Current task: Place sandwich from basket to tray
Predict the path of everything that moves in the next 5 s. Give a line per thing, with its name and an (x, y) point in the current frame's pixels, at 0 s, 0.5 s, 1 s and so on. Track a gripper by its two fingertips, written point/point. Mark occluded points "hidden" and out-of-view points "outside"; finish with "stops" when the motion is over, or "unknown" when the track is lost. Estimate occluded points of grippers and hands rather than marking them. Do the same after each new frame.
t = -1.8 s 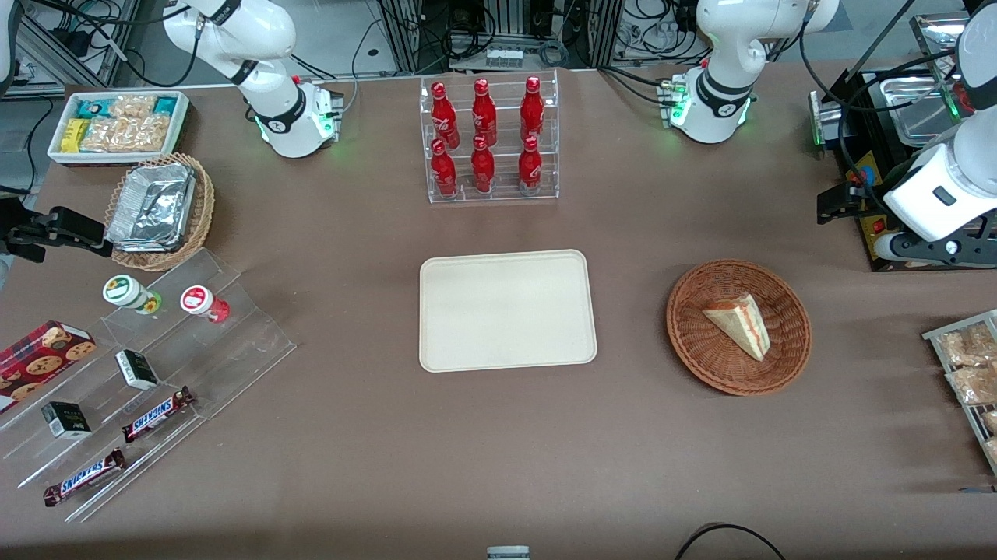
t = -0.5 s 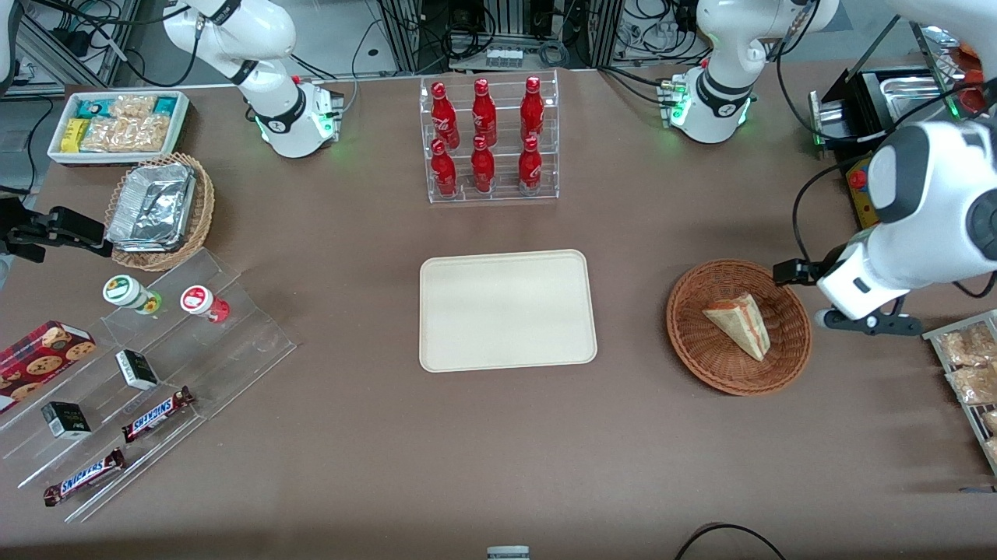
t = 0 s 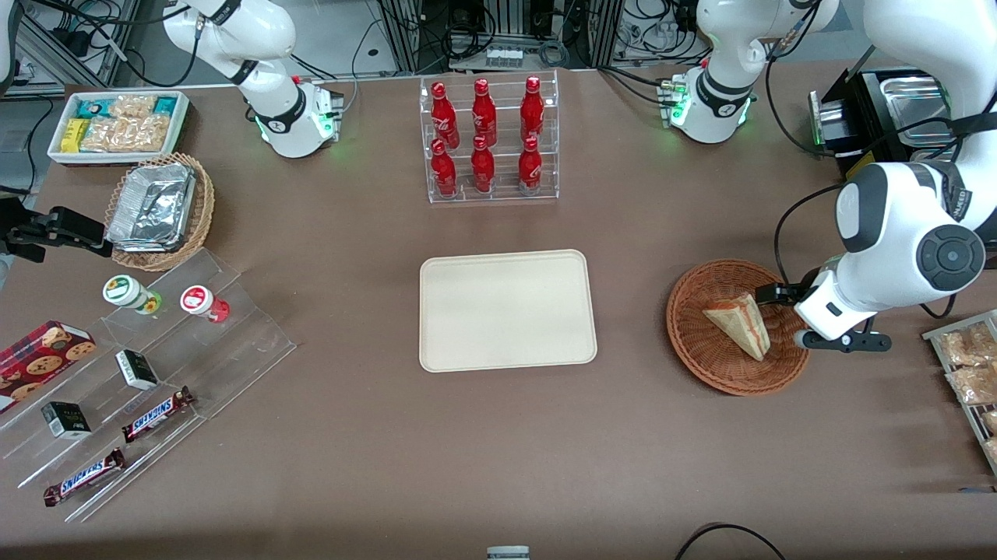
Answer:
triangular sandwich: (740, 324) (740, 324) (740, 324) (740, 324) (740, 324) (740, 325) (737, 317) (695, 308) (623, 306) (566, 309) (525, 315)
gripper: (763, 301)/(812, 302) (757, 313)/(800, 298) (749, 318)/(786, 296) (740, 321)/(771, 296) (730, 323)/(760, 298) (728, 323)/(747, 307) (738, 310)/(744, 305) (699, 292)/(705, 289) (620, 280)/(627, 279) (551, 284)/(558, 284) (518, 294)/(524, 295)

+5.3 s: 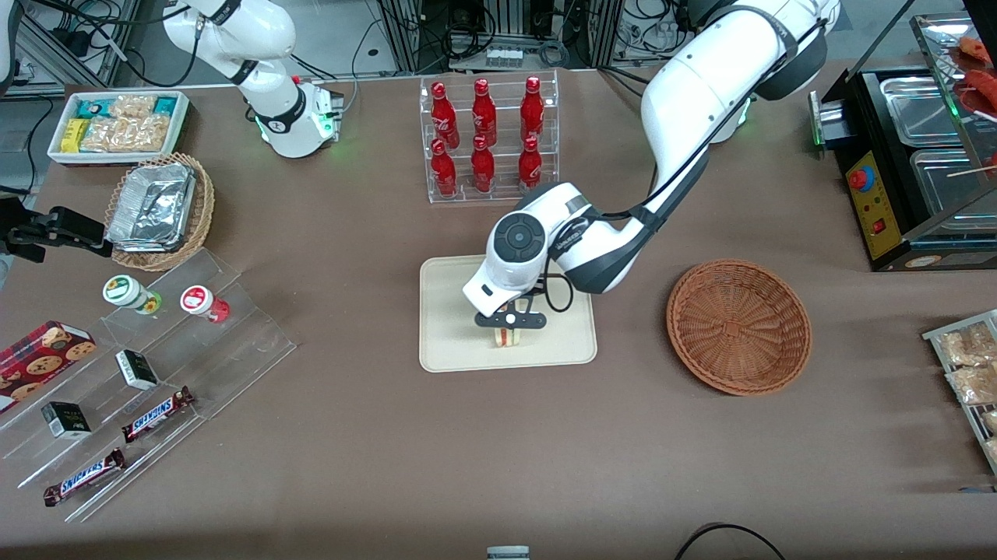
gripper: (504, 297)/(511, 297) (499, 300)/(505, 300) (499, 300)/(506, 300) (497, 302)/(512, 302) (484, 301)/(524, 301) (482, 296)/(526, 295) (479, 273)/(526, 271) (505, 275)/(555, 276) (592, 290)/(645, 295) (646, 287)/(701, 295) (690, 284)/(747, 290)

